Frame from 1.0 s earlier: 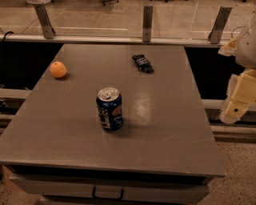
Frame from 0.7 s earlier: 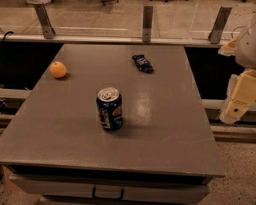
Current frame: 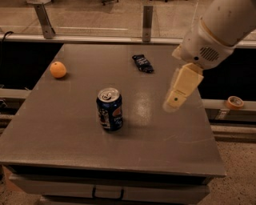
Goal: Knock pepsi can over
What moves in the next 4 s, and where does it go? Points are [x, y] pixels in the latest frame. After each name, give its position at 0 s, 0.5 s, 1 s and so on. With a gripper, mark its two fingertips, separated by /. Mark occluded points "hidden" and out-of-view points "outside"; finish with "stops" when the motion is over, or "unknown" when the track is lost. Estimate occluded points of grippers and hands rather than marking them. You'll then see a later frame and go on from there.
blue Pepsi can: [110, 109] [110, 109] [110, 109] [110, 109] [110, 109] [108, 108] [105, 103] [99, 93] [97, 93]
robot gripper: [170, 110]/[167, 106] [135, 107]/[133, 104] [115, 110]/[113, 106] [110, 116]/[108, 112] [104, 121]/[102, 117] [94, 116]/[92, 113] [79, 100]/[77, 96] [67, 83]/[65, 79] [75, 79]/[73, 76]

